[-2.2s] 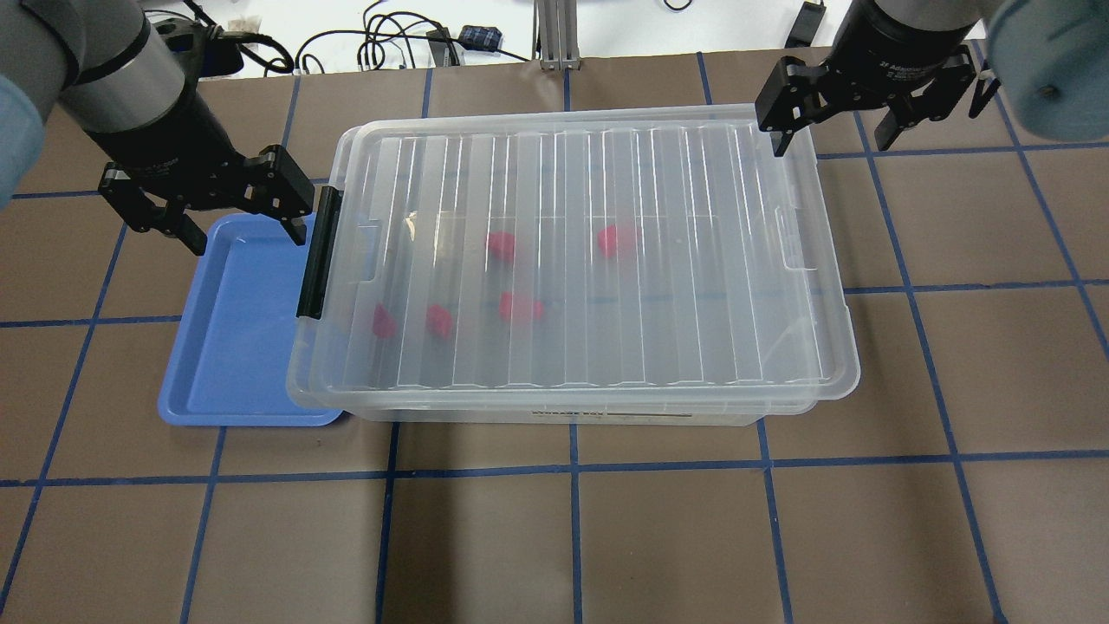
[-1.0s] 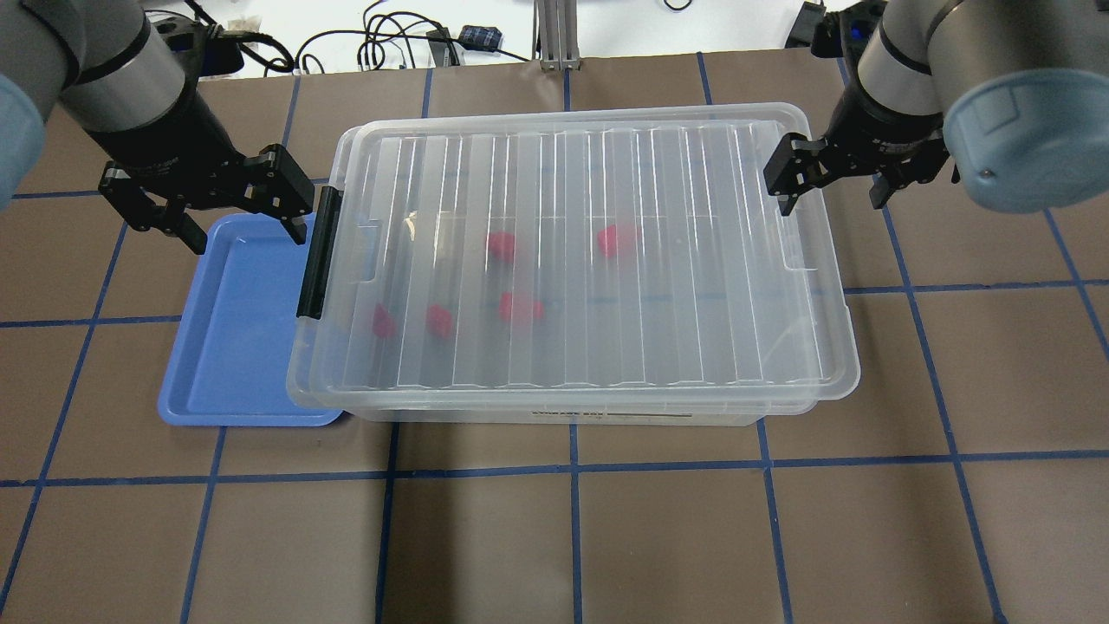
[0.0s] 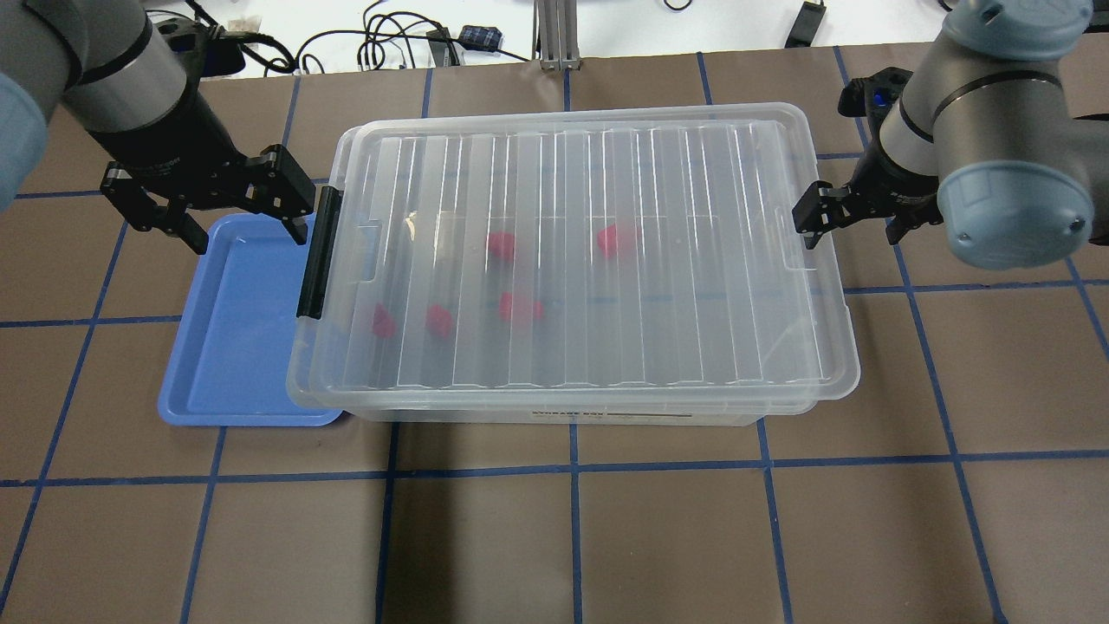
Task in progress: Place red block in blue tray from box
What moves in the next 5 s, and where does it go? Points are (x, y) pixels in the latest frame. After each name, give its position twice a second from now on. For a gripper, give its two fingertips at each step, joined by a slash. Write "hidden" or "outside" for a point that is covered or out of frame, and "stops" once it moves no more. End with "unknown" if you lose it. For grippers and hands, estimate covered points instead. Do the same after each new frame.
clear plastic box lid: (575, 255) (593, 255) (611, 255) (629, 255) (663, 255) (698, 256) (732, 257) (750, 258) stops
robot's left gripper: (211, 248)/(302, 238) (211, 248)/(302, 239) (211, 248)/(302, 239) (212, 248)/(302, 239) (212, 247)/(302, 237) (215, 241)/(304, 231) (232, 235)/(318, 226) (265, 238)/(346, 232) (316, 256)/(391, 254) (347, 280)/(414, 278) (369, 294)/(427, 293)
robot's right gripper: (811, 240)/(887, 237) (817, 242)/(893, 237) (835, 241)/(911, 234) (860, 238)/(936, 231) (894, 238)/(970, 231) (936, 241)/(1013, 233) (970, 244)/(1048, 237) (988, 242)/(1067, 235) (1020, 189)/(1107, 181) (1044, 163)/outside (966, 151)/(1065, 143)

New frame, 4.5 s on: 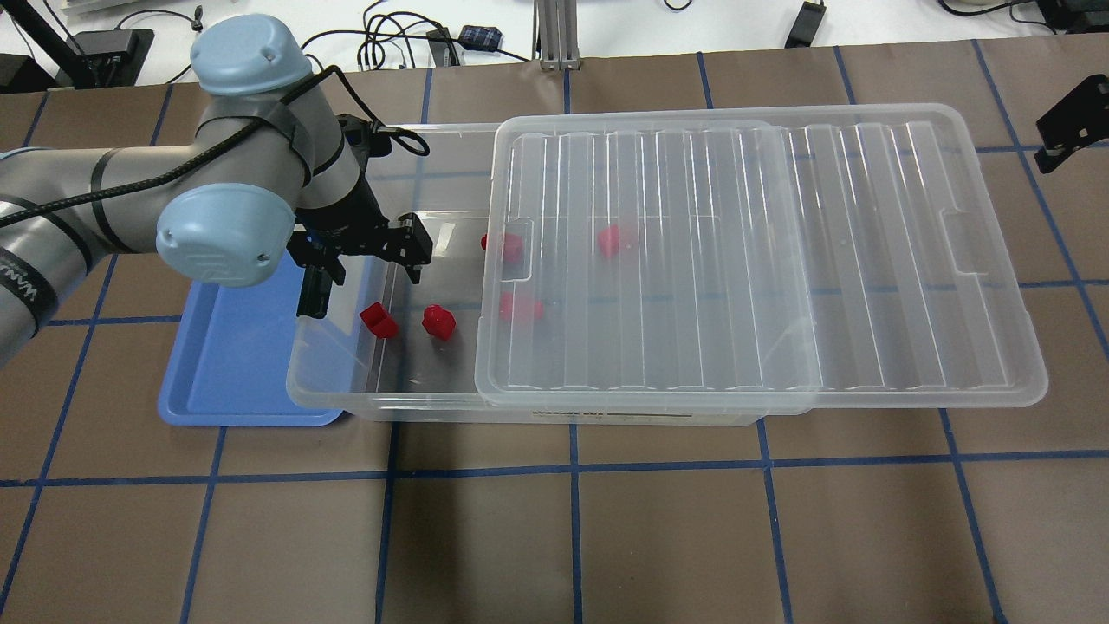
red block: (438, 322) (438, 322) (438, 322) (438, 322) (438, 322) (438, 322) (436, 322) (433, 320) (432, 314) (424, 296) (397, 255)
robot's left gripper: (346, 279)/(414, 277) (368, 293)/(427, 293) (386, 310)/(441, 309) (394, 322)/(445, 321) (399, 324)/(449, 323) (403, 328)/(450, 327) (411, 330)/(451, 329) (425, 331)/(442, 331) (425, 327)/(443, 326) (420, 310)/(438, 310) (395, 272)/(416, 271)
robot's right gripper: (1044, 163)/outside (970, 151)/(1068, 143) (840, 155)/(937, 150) (783, 166)/(879, 164) stops

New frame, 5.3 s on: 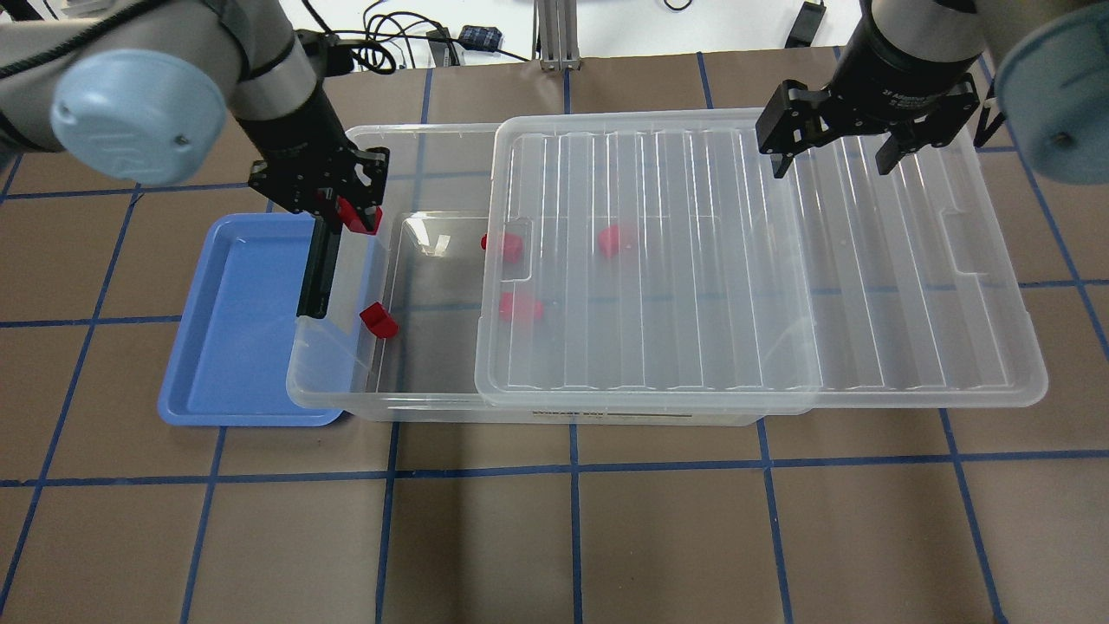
clear plastic box lid: (750, 258) (750, 258) (750, 258) (750, 258) (750, 258) (750, 258) (750, 258) (750, 258) (750, 258) (749, 258) (721, 257)
red block: (357, 213) (202, 212) (178, 259) (215, 287) (234, 302) (237, 309) (240, 316) stops
robot's left gripper: (345, 230)/(367, 228) (181, 219)/(204, 216) (153, 270)/(172, 267) (196, 299)/(214, 298) (217, 314)/(233, 312) (222, 320)/(241, 318) (187, 298)/(242, 294) (127, 223)/(196, 220) (143, 190)/(229, 195) (225, 215)/(310, 217) (239, 239)/(325, 244)
robot's right gripper: (781, 168)/(876, 166) (780, 168)/(875, 166) (780, 168)/(876, 166) (810, 162)/(905, 161) (831, 158)/(926, 157) (913, 162)/(1008, 155) (1021, 205)/(1107, 193) (1050, 252)/outside (1039, 264)/outside (1016, 258)/(1090, 250) (983, 251)/(1055, 241)

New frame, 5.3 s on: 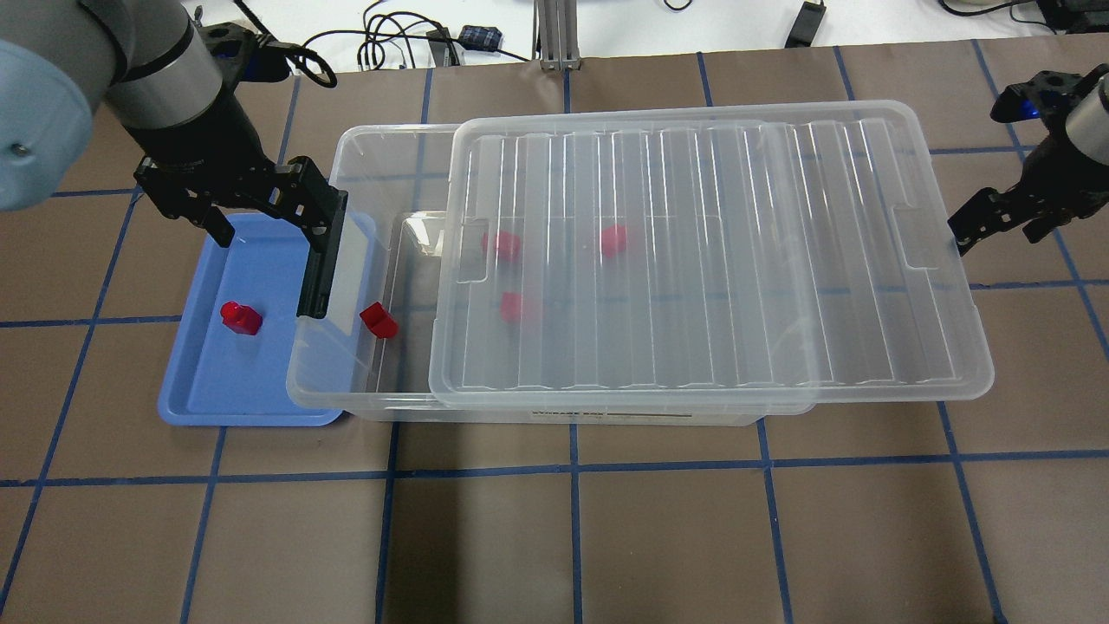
clear plastic box lid: (702, 257) (655, 257) (626, 257) (598, 257) stops
robot's right gripper: (959, 248)/(1029, 237) (912, 245)/(983, 234) (872, 246)/(942, 235) (850, 247)/(919, 237) (844, 246)/(913, 236) (851, 232)/(922, 221) (884, 190)/(965, 177) (898, 171)/(990, 159) (789, 167)/(884, 165) (737, 172)/(830, 168) (739, 172)/(832, 168)

